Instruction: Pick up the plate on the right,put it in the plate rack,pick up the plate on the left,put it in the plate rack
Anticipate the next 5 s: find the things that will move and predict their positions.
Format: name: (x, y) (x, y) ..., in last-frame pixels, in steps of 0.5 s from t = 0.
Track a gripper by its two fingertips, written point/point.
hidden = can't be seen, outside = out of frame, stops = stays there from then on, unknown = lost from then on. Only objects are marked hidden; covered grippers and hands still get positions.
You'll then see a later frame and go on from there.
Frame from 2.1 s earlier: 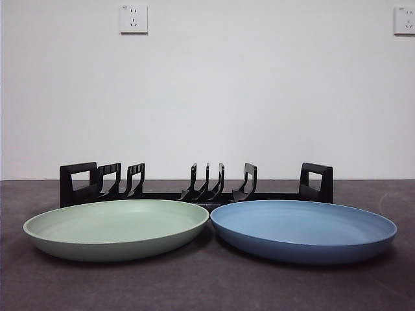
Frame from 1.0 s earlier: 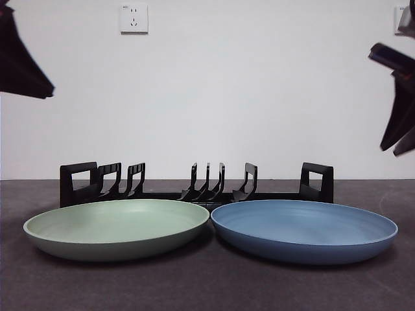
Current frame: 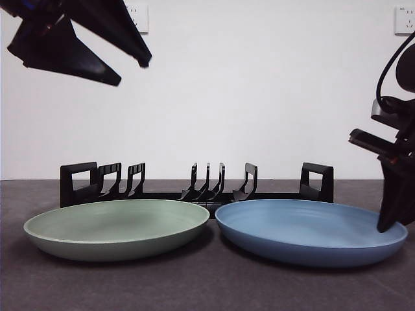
blue plate: (311, 233) (293, 164) (245, 110) (235, 115) (234, 134) (230, 125) (219, 114) (199, 64) (167, 6) (143, 58) (137, 96)
left gripper: (147, 64)/(119, 82) (177, 95)/(185, 86) (147, 122)/(164, 88) (148, 118)/(156, 99) (160, 146)/(169, 122) (170, 168)/(178, 119) (171, 146)/(171, 121) (192, 102)/(187, 92) outside (148, 28)/(139, 26) (145, 70)/(136, 68)
right gripper: (381, 231)/(389, 235) (368, 158)/(375, 162) (329, 115)/(338, 122) (322, 116)/(332, 123) (311, 122)/(321, 127) (305, 113)/(315, 118) (305, 82)/(317, 87) (305, 0)/(320, 1) outside outside outside

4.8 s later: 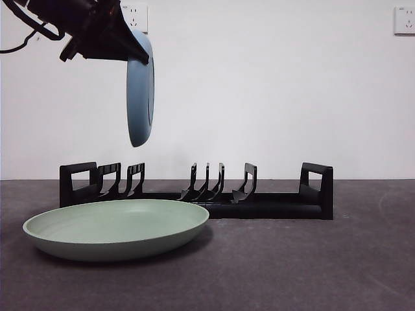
blue plate: (140, 88) (132, 110) (129, 143) (126, 145) stops
green plate: (117, 229) (117, 229) (117, 229) (117, 229) (117, 229) (117, 229) (116, 229) (113, 224) (147, 175) (194, 113) (231, 70)
left gripper: (147, 62)/(139, 60) (141, 84)/(132, 81) (141, 118)/(130, 115) (139, 126)/(119, 133) outside outside outside outside outside outside (238, 82)/(239, 60)
right gripper: outside outside outside outside (232, 64)/(269, 97) (207, 146)/(241, 168) (188, 209)/(208, 219) (195, 226)/(204, 228) (230, 165)/(239, 165) (277, 101)/(287, 104) (314, 58)/(325, 64)

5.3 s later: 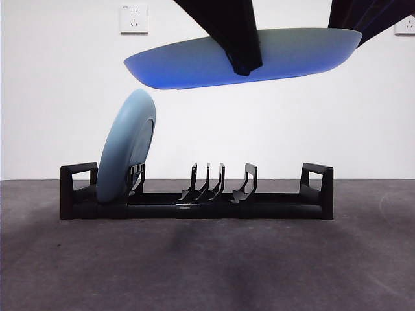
green plate: (243, 58) (278, 57) (250, 43) (250, 84) (247, 110) (243, 136) (240, 144) (245, 148) stops
left gripper: (248, 72)/(246, 52) (290, 48)/(284, 32) outside (264, 45)/(255, 45) (262, 74)/(253, 75) (260, 104)/(251, 105) (257, 115)/(248, 116) (266, 109)/(241, 120) (218, 18)/(195, 24) (69, 25)/(60, 32) outside

